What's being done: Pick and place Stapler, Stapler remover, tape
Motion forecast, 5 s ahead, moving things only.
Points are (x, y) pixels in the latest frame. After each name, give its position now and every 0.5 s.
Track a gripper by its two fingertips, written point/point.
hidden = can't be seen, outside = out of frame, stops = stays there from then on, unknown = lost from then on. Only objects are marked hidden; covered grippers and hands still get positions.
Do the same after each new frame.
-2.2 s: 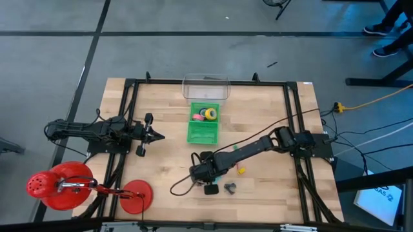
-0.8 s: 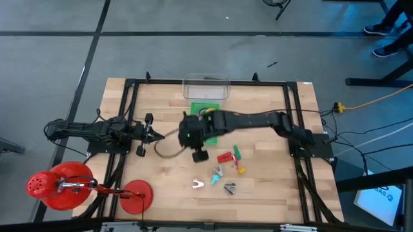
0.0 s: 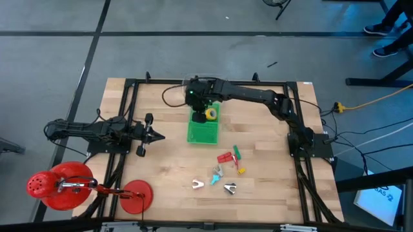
robot's right gripper: (194, 108)/(194, 106) (198, 114)/(198, 112) (195, 112)/(196, 107) (191, 110)/(192, 101) (185, 125)/(184, 115) (191, 138)/(189, 129) (193, 167)/(188, 157) (205, 203)/(197, 193) (208, 216)/(201, 205) (202, 201)/(198, 190) (201, 188)/(199, 179)

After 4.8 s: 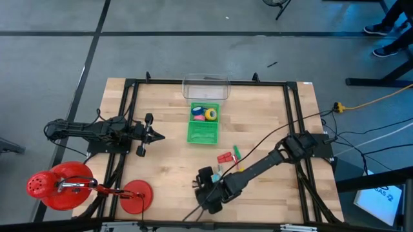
robot's right gripper: (202, 193)/(199, 183) (199, 186)/(199, 177) (197, 186)/(197, 177) (197, 184)/(196, 175) (193, 185)/(193, 176) (197, 185)/(197, 175) (194, 181)/(197, 167) (195, 183)/(198, 169) (193, 179)/(196, 168) (195, 177)/(196, 173) (196, 171)/(196, 167)

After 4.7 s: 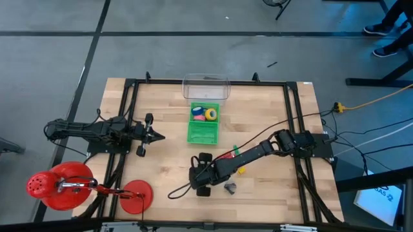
robot's right gripper: (197, 175)/(197, 171) (196, 169)/(196, 165) (193, 150)/(193, 145) (193, 131)/(193, 127) (193, 133)/(193, 130) (196, 128)/(196, 125) (200, 132)/(199, 128) (203, 132)/(202, 127) (204, 133)/(203, 128) (206, 134)/(204, 123) (205, 134)/(203, 121)

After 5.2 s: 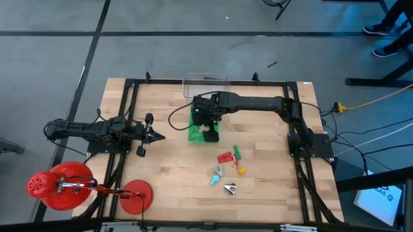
robot's right gripper: (204, 137)/(202, 124) (205, 151)/(204, 137) (214, 184)/(211, 169) (215, 194)/(205, 183) (218, 189)/(209, 179) (220, 184)/(214, 177) (218, 182)/(215, 179) (206, 185)/(204, 181) (195, 179)/(193, 175) (195, 156)/(193, 152) (198, 128)/(198, 124)

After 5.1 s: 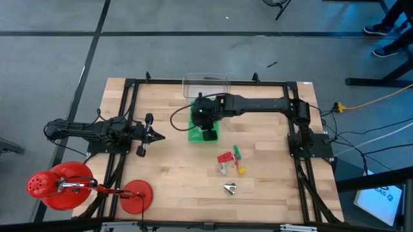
robot's right gripper: (198, 127)/(197, 123) (198, 131)/(197, 126) (198, 131)/(197, 126) (200, 141)/(198, 134) (209, 163)/(209, 156) (220, 186)/(221, 178) (224, 193)/(226, 186) (226, 195)/(228, 182) (232, 196)/(233, 183) (235, 190)/(235, 181) (234, 187)/(234, 182)

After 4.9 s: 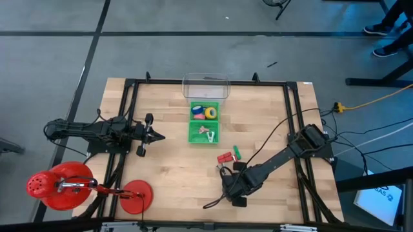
robot's right gripper: (234, 187)/(234, 182) (224, 189)/(223, 184) (206, 185)/(205, 180) (194, 164)/(193, 159) (197, 140)/(197, 135) (202, 135)/(202, 130) (202, 134)/(202, 125) (204, 140)/(204, 126) (206, 154)/(206, 140) (212, 171)/(216, 157) (219, 173)/(227, 161)

